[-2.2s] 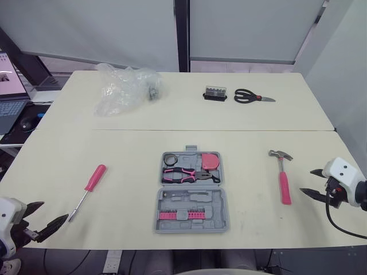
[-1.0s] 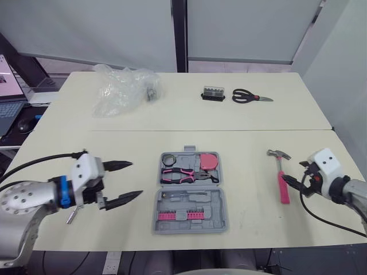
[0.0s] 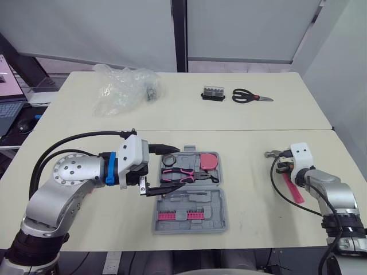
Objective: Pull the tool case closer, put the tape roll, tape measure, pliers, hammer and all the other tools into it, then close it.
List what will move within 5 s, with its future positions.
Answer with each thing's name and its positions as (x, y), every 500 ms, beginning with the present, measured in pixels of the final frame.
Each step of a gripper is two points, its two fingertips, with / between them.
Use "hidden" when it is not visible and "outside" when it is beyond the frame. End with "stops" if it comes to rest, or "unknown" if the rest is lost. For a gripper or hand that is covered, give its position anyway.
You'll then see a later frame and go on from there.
pink-handled hammer: (287, 176) (266, 186) (249, 194) (249, 194) (249, 194) (249, 194) (251, 191) (254, 186) (259, 181) (261, 176) (257, 174)
left gripper: (180, 150)/(186, 183) (172, 159)/(178, 191) (165, 166)/(171, 197) (164, 166)/(170, 197) (170, 169)/(176, 201) (174, 170)/(181, 203) (177, 167)/(184, 200) (180, 164)/(188, 196) (184, 161)/(192, 194) (188, 160)/(197, 192) (187, 161)/(195, 193)
right gripper: (283, 166)/(277, 168) (265, 174)/(259, 176) (254, 177)/(245, 180) (267, 166)/(250, 170) (257, 171)/(242, 175) (251, 179)/(242, 181) (253, 183)/(248, 184) (258, 182)/(254, 184) (262, 182)/(258, 184) (264, 180)/(260, 182) (266, 171)/(254, 177)

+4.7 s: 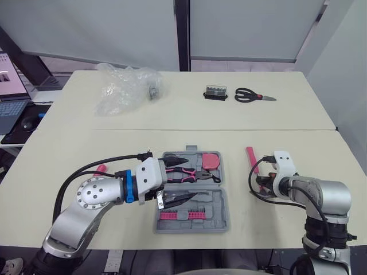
pink-handled hammer: (257, 175) (256, 174) (256, 174) (259, 174) (258, 173) (232, 179) (201, 200) (196, 202) (192, 203) stops
left gripper: (189, 160)/(198, 192) (185, 161)/(194, 194) (184, 162)/(193, 194) (179, 159)/(188, 191) (169, 160)/(177, 191) (134, 183)/(141, 214) (129, 194)/(133, 227) (131, 198)/(135, 231) (135, 196)/(138, 230) stops
right gripper: (260, 178)/(256, 180) (269, 167)/(253, 175) (267, 178)/(254, 179) (266, 177)/(258, 179) (263, 177)/(259, 179) (242, 178)/(240, 182) (213, 196)/(212, 201) (205, 197)/(205, 202) (201, 201)/(200, 205) (197, 201)/(197, 206) (195, 192)/(195, 200)

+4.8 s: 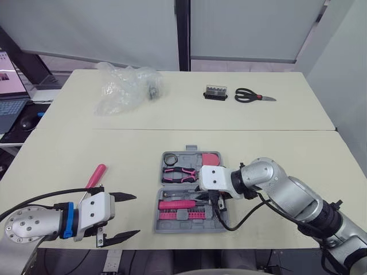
pink-handled screwdriver: (88, 189) (88, 189) (88, 189) (88, 189) (88, 189) (88, 189) (89, 189) (93, 189) (121, 185) (134, 190) (137, 195)
left gripper: (137, 197)/(140, 230) (137, 197)/(142, 230) (128, 192)/(136, 222) (79, 194)/(98, 213) (31, 208)/(56, 218) (54, 191)/(77, 199) (75, 179)/(96, 183) (91, 181)/(101, 182) (120, 178)/(128, 178) (132, 183)/(140, 183) (135, 188)/(143, 187)
right gripper: (195, 188)/(195, 198) (195, 197)/(195, 202) (200, 194)/(200, 196) (235, 178)/(234, 187) (273, 172)/(273, 196) (244, 165)/(246, 194) (219, 160)/(223, 192) (214, 157)/(217, 189) stops

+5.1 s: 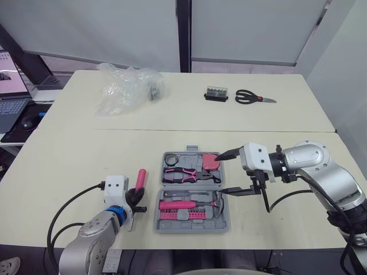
pink-handled screwdriver: (137, 195) (137, 195) (137, 195) (137, 195) (129, 196) (121, 197) (116, 196) (122, 185) (126, 177) (127, 172) (126, 177)
left gripper: (135, 188)/(144, 188) (117, 179)/(140, 189) (116, 202)/(135, 178) (127, 191)/(144, 188) (122, 194)/(135, 190) (117, 197)/(125, 192) (115, 196)/(119, 194) (120, 182)/(125, 187) (122, 174)/(130, 176) (124, 170)/(132, 171) (123, 173)/(131, 175)
right gripper: (214, 160)/(218, 191) (214, 160)/(218, 192) (208, 168)/(209, 201) (208, 171)/(209, 206) (203, 172)/(205, 206) (199, 172)/(200, 206) (195, 172)/(196, 206) (193, 169)/(194, 202) (191, 167)/(192, 200) (191, 164)/(191, 196) (190, 164)/(189, 195)

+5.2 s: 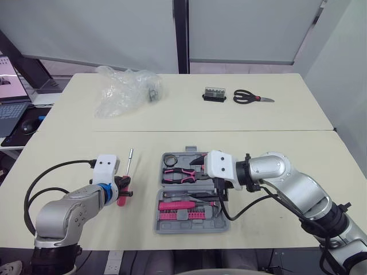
pink-handled screwdriver: (126, 180) (128, 180) (128, 180) (130, 179) (130, 179) (126, 178) (119, 176) (166, 211) (180, 227) (188, 224) (190, 227)
left gripper: (122, 176)/(130, 178) (120, 179)/(135, 181) (111, 177)/(134, 176) (112, 177)/(137, 177) (121, 178)/(144, 178) (121, 176)/(138, 177) (117, 174)/(125, 177) (160, 207)/(162, 218) (178, 223)/(180, 231) (186, 221)/(188, 229) (188, 223)/(190, 232)
right gripper: (189, 164)/(189, 195) (189, 164)/(188, 195) (188, 165)/(188, 196) (187, 166)/(187, 199) (188, 166)/(187, 198) (192, 167)/(191, 199) (199, 169)/(200, 202) (231, 180)/(237, 212) (239, 193)/(247, 227) stops

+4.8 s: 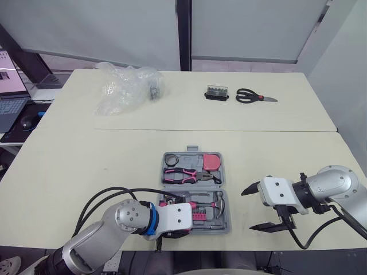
pink-handled hammer: (191, 205) (191, 205) (191, 205) (191, 205) (191, 205) (191, 205) (191, 205) (191, 205) (190, 209) (190, 216) (190, 217)
pink-handled screwdriver: (190, 227) (190, 226) (190, 225) (190, 225) (190, 225) (190, 225) (189, 224) (187, 225) (185, 230) (188, 237) (188, 239)
grey tool case: (191, 192) (191, 192) (191, 192) (191, 192) (191, 192) (191, 192) (191, 192) (191, 193) (191, 197) (191, 202) (191, 204)
left gripper: (188, 223)/(190, 232) (188, 223)/(190, 231) (178, 198)/(179, 227) (168, 193)/(169, 212) (158, 187)/(159, 198) (151, 184)/(151, 187) (157, 185)/(158, 188) (164, 185)/(163, 187) (164, 187)/(163, 190) (163, 194)/(163, 197) (163, 196)/(162, 198)
right gripper: (241, 195)/(249, 228) (240, 194)/(248, 227) (239, 193)/(246, 226) (238, 186)/(242, 213) (237, 179)/(238, 201) (234, 175)/(233, 190) (226, 183)/(226, 189) (221, 187)/(221, 189) (219, 192)/(219, 194) (219, 196)/(219, 198) (219, 197)/(219, 199)

